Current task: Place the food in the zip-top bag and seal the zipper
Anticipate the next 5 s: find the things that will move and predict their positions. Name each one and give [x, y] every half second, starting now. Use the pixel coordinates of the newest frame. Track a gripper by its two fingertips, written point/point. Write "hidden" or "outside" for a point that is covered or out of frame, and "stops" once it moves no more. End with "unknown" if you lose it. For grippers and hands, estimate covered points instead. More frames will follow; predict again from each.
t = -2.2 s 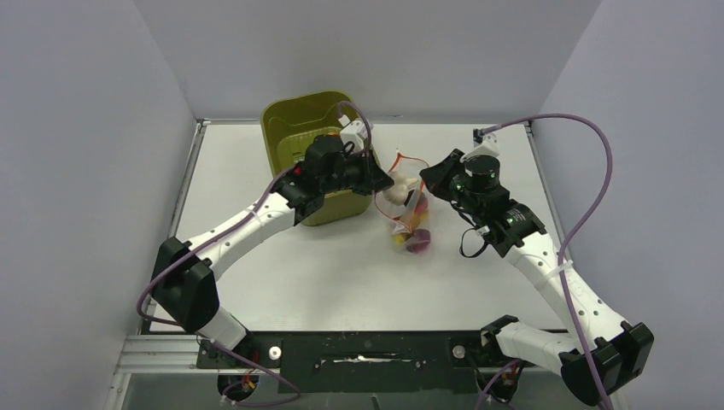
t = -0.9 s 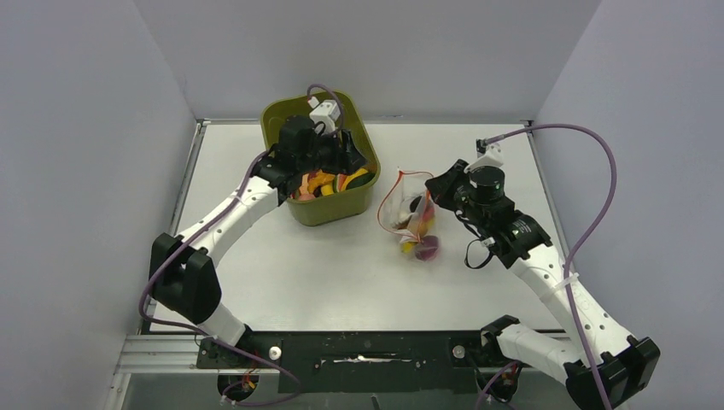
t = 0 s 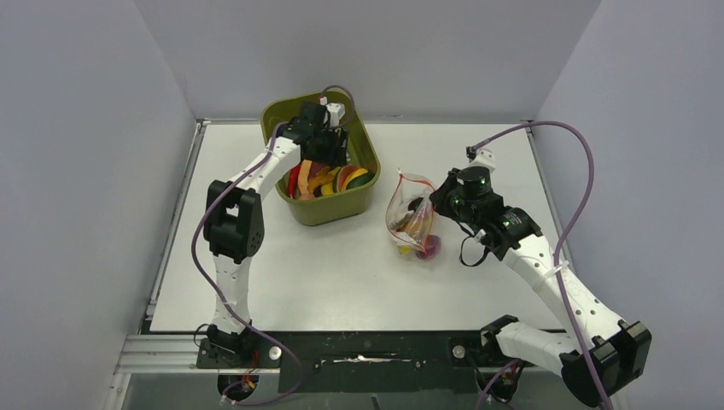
orange toy chicken wing: [321, 179] [321, 178] [321, 178] [320, 179] [318, 177] [316, 176] [316, 170] [315, 160] [329, 158] [343, 169] [364, 188]
robot's left gripper: [327, 160]/[344, 163] [316, 155]/[334, 155] [316, 173]/[332, 172] [320, 173]/[326, 173] [317, 173]/[322, 173] [316, 165]/[321, 166] [314, 157]/[319, 157] [315, 148]/[319, 148] [330, 141]/[334, 141] [346, 155]/[349, 155] [370, 168]/[372, 168]
robot's right gripper: [433, 197]/[434, 197] [441, 194]/[443, 194] [441, 191]/[443, 191] [439, 187]/[441, 187] [437, 189]/[439, 189] [437, 186]/[439, 186] [436, 186]/[438, 186] [435, 187]/[437, 187] [430, 188]/[432, 188] [411, 178]/[412, 179] [394, 185]/[396, 185]

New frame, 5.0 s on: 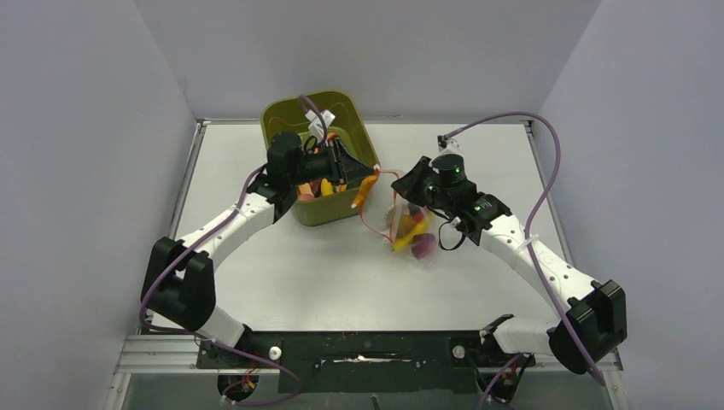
clear zip-top bag with red zipper: [400, 216] [400, 219] [399, 222] [400, 224] [400, 226] [401, 238] [397, 255] [391, 261] [392, 262] [395, 263] [398, 266]
white toy garlic: [395, 216] [395, 219] [393, 223] [392, 225] [391, 226] [388, 240] [380, 262] [372, 267] [374, 269] [377, 271] hidden
orange toy chicken wing: [365, 189] [372, 198] [378, 202] [382, 213] [388, 232] [391, 248] [392, 268] [386, 273] [389, 274] [395, 276] [398, 278]
yellow toy banana: [412, 234] [413, 236] [412, 239] [411, 240] [412, 240] [408, 245] [398, 252] [388, 255] [390, 256] hidden hidden
purple toy onion: [423, 246] [424, 246] [424, 248] [423, 248] [424, 249] [424, 253] [421, 263] hidden hidden hidden hidden
dark round toy fruit: hidden hidden hidden hidden hidden [391, 225] [380, 245] [371, 250] [372, 252] [372, 254] hidden
robot's left gripper: [371, 170]/[374, 170] [377, 178]/[380, 178] [381, 182]/[384, 182] [379, 187]/[382, 187] [375, 186]/[383, 187] [353, 194]/[362, 206] [351, 233]/[354, 254] [355, 236]/[357, 255] [356, 244]/[356, 246] stops
robot's right gripper: [394, 185]/[396, 185] [395, 192]/[396, 192] [393, 191]/[394, 192] [392, 194]/[393, 195] [397, 196]/[398, 197] [399, 209]/[401, 209] [395, 224]/[396, 223] [389, 230]/[390, 229] [389, 230]/[390, 229] [381, 235]/[393, 220] [355, 255]/[361, 232]

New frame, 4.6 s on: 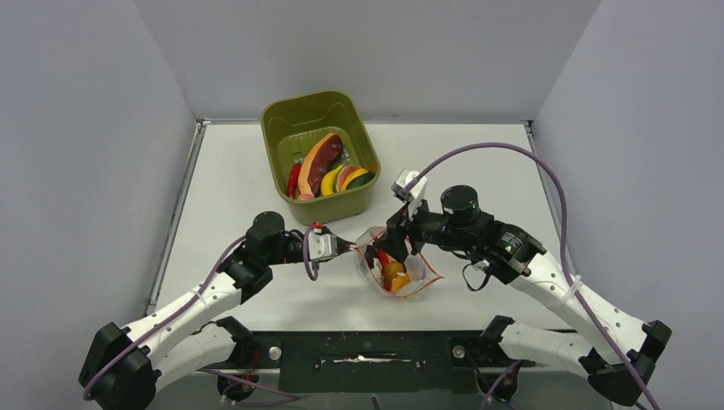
clear zip-top bag with red zipper: [396, 264] [398, 266] [396, 264] [388, 262] [381, 263] [382, 266] [381, 264] [371, 263] stops
white toy garlic: [378, 272] hidden hidden hidden [366, 276] [364, 277] [362, 276] [355, 276] stops
orange toy chicken wing: [396, 276] [398, 279] [398, 279] [396, 277] [391, 275] [385, 274] [383, 272] [376, 271] stops
yellow toy banana: hidden hidden hidden hidden [396, 289] hidden hidden [379, 288] [384, 288] [391, 289] [384, 289]
dark round toy fruit: [372, 255] hidden hidden [357, 261] [349, 265] [348, 266] [349, 266] [341, 265] [338, 266] [343, 268] [337, 266]
robot's left gripper: [356, 245]/[357, 247] [356, 246]/[356, 248] [356, 247]/[356, 248] [352, 246]/[352, 247] [348, 235]/[350, 251] [350, 236]/[350, 255] [352, 246]/[352, 248] [345, 237]/[346, 239] [340, 230]/[341, 232] [347, 226]/[349, 245] [349, 235]/[349, 237]
robot's right gripper: [374, 242]/[386, 223] [350, 257]/[355, 237] [350, 250]/[350, 246] [358, 251]/[359, 246] [360, 250]/[361, 245] [354, 252]/[354, 248] [352, 252]/[353, 247] [360, 241]/[361, 237] [371, 241]/[373, 237] [366, 245]/[367, 241] [364, 244]/[365, 240]

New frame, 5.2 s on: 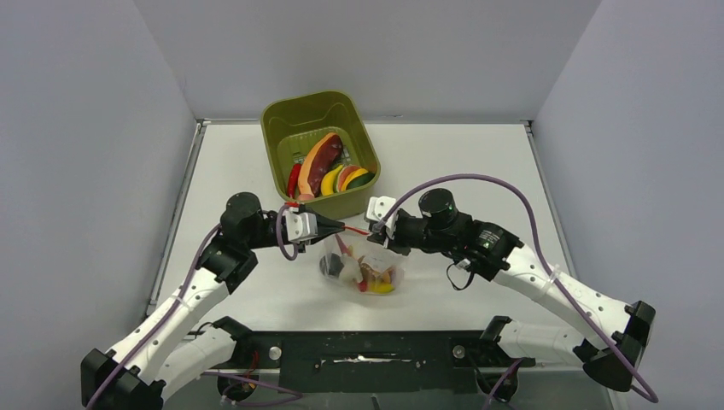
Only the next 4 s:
clear zip-top bag with red zipper: [362, 261] [365, 252] [359, 242] [359, 244] [366, 254] [381, 235] [414, 224] [429, 225] [437, 224]
white toy garlic: [350, 271] [351, 263] [344, 256] [343, 259] [355, 268] [365, 253] [394, 231] [414, 223] [419, 220]
orange toy chicken wing: [377, 273] [380, 266] [373, 257] [373, 260] [384, 266] [395, 255] [418, 242] [438, 241] [442, 241]
yellow toy banana: [379, 287] [383, 276] [375, 269] [375, 271] [385, 277] [392, 270] [406, 255] [414, 248] [416, 246]
purple toy onion: hidden [394, 265] [387, 258] [388, 261] [401, 268] [404, 265] [416, 263] [421, 260] [422, 259]
dark round toy fruit: [331, 265] [336, 256] [328, 250] [329, 254] [344, 262] [351, 254] [376, 235] [392, 224] [396, 221]
robot's left gripper: [344, 224]/[345, 226] [329, 215]/[330, 216] [311, 203]/[312, 205] [310, 204]/[311, 206] [309, 202]/[315, 211] [307, 197]/[317, 211] [302, 196]/[319, 215] [299, 201]/[320, 216] [285, 194]/[310, 201]
robot's right gripper: [369, 236]/[370, 231] [388, 236]/[390, 231] [414, 232]/[416, 228] [409, 231]/[411, 226] [397, 235]/[400, 233] [430, 216]/[434, 216] [472, 232]/[476, 234] [486, 233]/[501, 246] [477, 196]/[508, 217]

